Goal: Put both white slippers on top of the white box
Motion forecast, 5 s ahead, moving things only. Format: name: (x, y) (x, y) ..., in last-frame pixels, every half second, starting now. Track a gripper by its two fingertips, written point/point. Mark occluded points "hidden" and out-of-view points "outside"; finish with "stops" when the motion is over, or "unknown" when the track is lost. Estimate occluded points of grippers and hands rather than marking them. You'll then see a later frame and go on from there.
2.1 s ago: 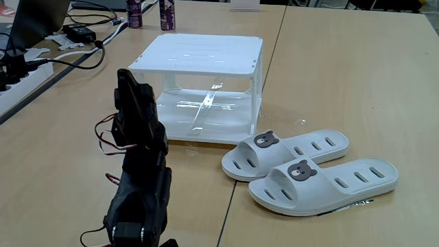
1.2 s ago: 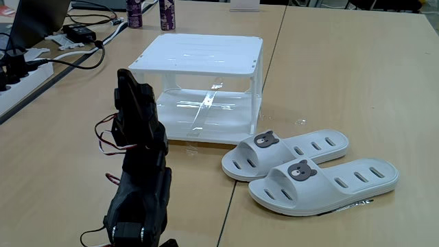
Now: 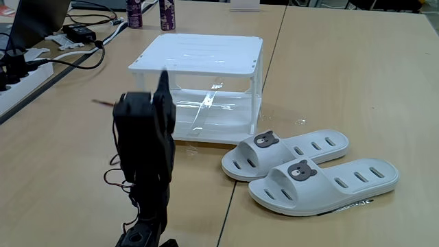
white slipper with bear: (285, 154) (285, 154) (285, 154) (285, 154) (285, 154) (287, 153) (292, 147) (299, 124) (307, 63) (246, 32) (139, 27)
gripper: (166, 73)/(166, 74) (173, 137)/(172, 137) (244, 150)/(244, 150) (250, 141)/(247, 151) (258, 135)/(256, 147) (272, 127)/(270, 138) (282, 131)/(282, 132) (294, 96)/(294, 97) (292, 32)/(292, 33) (230, 5)/(230, 6) (135, 2)/(135, 3)

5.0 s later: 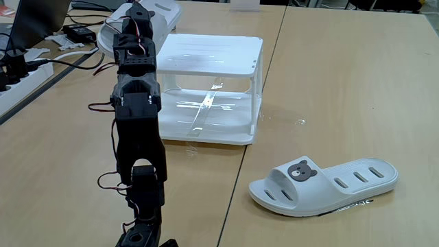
white slipper with bear: (139, 27) (141, 30) (153, 30) (164, 45) stops
gripper: (135, 2)/(135, 3) (136, 8)/(136, 8) (153, 6)/(153, 7) (157, 8)/(155, 20) (158, 22)/(155, 37) (156, 28)/(153, 45) outside (186, 40)/(186, 40) (219, 121)/(219, 121) (271, 174)/(271, 175) (287, 163)/(284, 174)

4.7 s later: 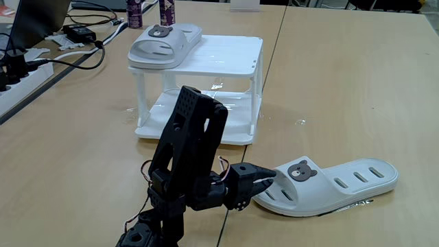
white slipper with bear: (323, 186) (323, 186) (323, 186) (347, 158) (368, 121) (359, 52) (294, 19) (226, 17) (211, 24) (214, 34) (218, 44)
gripper: (277, 174)/(276, 176) (296, 161)/(293, 172) (315, 157)/(313, 168) (323, 160)/(323, 160) (362, 91)/(362, 92) (359, 23)/(359, 24) outside outside (206, 4)/(206, 5) (210, 9)/(210, 10) (221, 16)/(220, 26)

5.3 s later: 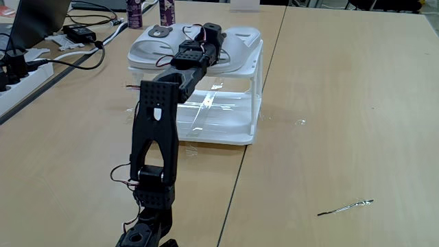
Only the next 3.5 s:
gripper: (221, 32)/(218, 42) (214, 31)/(210, 48) (204, 20)/(201, 38) outside (139, 13)/(139, 13) (124, 74)/(124, 74) (123, 75)/(123, 75) unknown

